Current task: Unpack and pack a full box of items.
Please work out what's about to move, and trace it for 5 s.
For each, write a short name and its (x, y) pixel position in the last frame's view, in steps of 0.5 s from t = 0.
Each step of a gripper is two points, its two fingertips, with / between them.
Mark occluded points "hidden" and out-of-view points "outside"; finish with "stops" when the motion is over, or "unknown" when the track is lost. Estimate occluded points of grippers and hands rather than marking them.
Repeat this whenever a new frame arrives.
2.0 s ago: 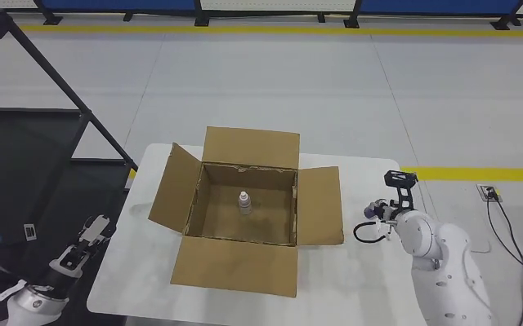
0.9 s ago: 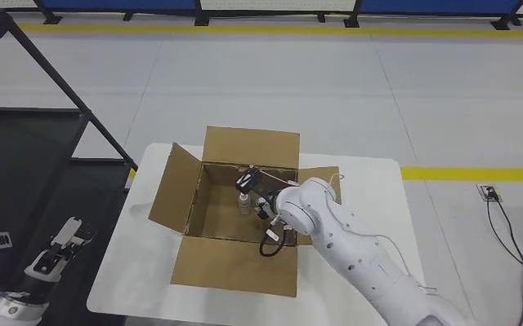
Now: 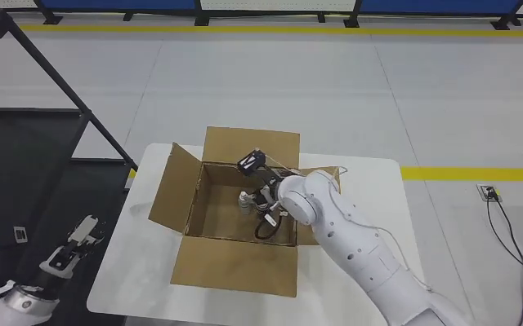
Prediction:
robot's left gripper: (97, 222)/(92, 218) (146, 212)/(157, 210) (179, 214)/(198, 218) (203, 217)/(228, 220) (206, 218)/(232, 220) (201, 218)/(224, 216) (201, 218)/(224, 216) (142, 226)/(154, 223) (163, 277)/(174, 292) (177, 279)/(178, 295) (177, 262)/(170, 273)
robot's right gripper: (243, 201)/(274, 175) (256, 198)/(296, 170) (321, 186)/(351, 177) (320, 186)/(337, 186) (300, 179)/(305, 172) (257, 182)/(273, 177) (248, 189)/(269, 182) (255, 173)/(271, 158) (282, 145)/(310, 143) (279, 153)/(302, 154) (282, 147)/(299, 147)

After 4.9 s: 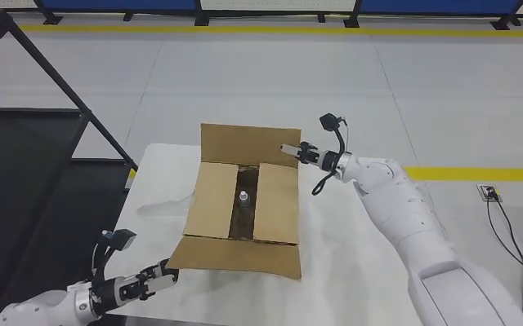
clear tape strip: (165, 206) (165, 206) (165, 206) (165, 206) (165, 206) (165, 206) (165, 206) (165, 206) (164, 206) (160, 200) (151, 189)
robot's left gripper: (177, 268)/(172, 280) (180, 235)/(182, 235) (191, 220)/(211, 222) (197, 217)/(220, 219) (204, 213)/(228, 212) (204, 208)/(227, 207) (128, 210)/(134, 193) (144, 224)/(145, 200) (164, 226)/(163, 196) (166, 209)/(158, 178) (159, 190)/(145, 165)
robot's right gripper: (281, 147)/(299, 149) (283, 151)/(295, 144) (272, 157)/(287, 150) (270, 157)/(283, 158) (268, 164)/(281, 182) (266, 179)/(278, 195) (266, 182)/(278, 197) (266, 183)/(278, 197) (267, 185)/(279, 199) (271, 186)/(282, 200) (273, 187)/(284, 201)

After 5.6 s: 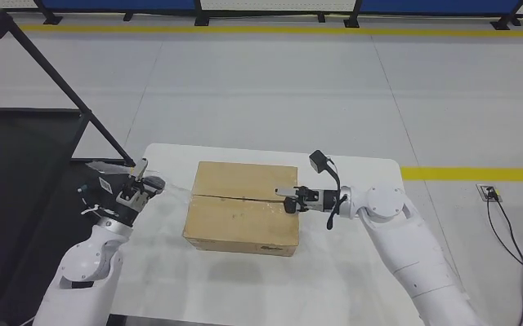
clear tape strip: (140, 175) (159, 180) (178, 185) (193, 189) (204, 191) (211, 191) (220, 192) (227, 194) (231, 191) stops
robot's left gripper: (159, 180)/(143, 159) (175, 175)/(171, 160) (195, 178)/(200, 171) (211, 183)/(229, 182) (225, 187)/(249, 189) (233, 186)/(260, 190) (242, 186)/(271, 191) (253, 188)/(283, 194) (258, 178)/(285, 182) (259, 180)/(286, 185) (267, 186)/(294, 191)
robot's right gripper: (277, 190)/(286, 203) (280, 189)/(289, 203) (284, 189)/(291, 202) (287, 191)/(293, 204) (291, 193)/(295, 206) (298, 195)/(301, 208) (303, 196)/(304, 209) (305, 196)/(306, 210) (314, 199)/(311, 204) (310, 204)/(310, 200) (314, 205)/(314, 202)

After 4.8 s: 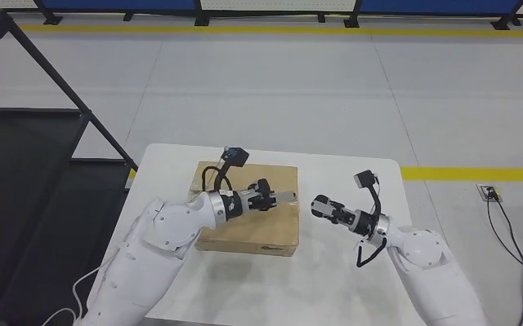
robot's left gripper: (266, 188)/(295, 195) (267, 185)/(289, 187) (209, 163)/(202, 175) (108, 191)/(95, 188) (133, 201)/(128, 196) (137, 202)/(132, 196) (141, 200)/(138, 195) (140, 200)/(137, 194) (133, 205)/(127, 197) (124, 212)/(113, 205) (117, 220)/(102, 216)
robot's right gripper: (313, 205)/(313, 202) (313, 203)/(312, 200) (316, 183)/(309, 181) (287, 162)/(286, 173) (265, 165)/(264, 182) (250, 170)/(260, 191) (255, 170)/(267, 194) (251, 175)/(265, 198) (232, 176)/(251, 197) (209, 181)/(233, 199) (187, 180)/(216, 196)

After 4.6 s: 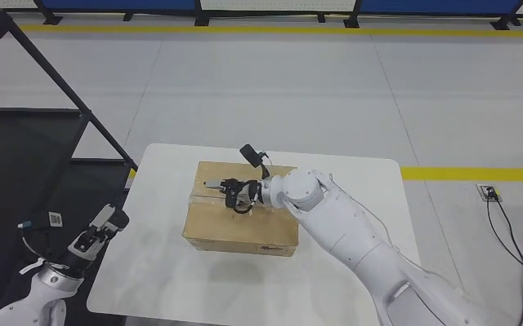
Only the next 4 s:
robot's left gripper: (121, 213)/(109, 207) (117, 222)/(101, 217) (115, 228)/(96, 224) (119, 228)/(102, 224) (130, 226)/(116, 222) (138, 221)/(126, 217) (145, 219)/(135, 215) (149, 218)/(141, 215) (147, 218)/(139, 214)
robot's right gripper: (204, 181)/(230, 199) (182, 180)/(212, 195) (165, 179)/(197, 197) (165, 182)/(196, 201) (188, 174)/(215, 194) (202, 177)/(227, 198) (215, 177)/(239, 198) (238, 180)/(261, 202) (258, 171)/(277, 197)

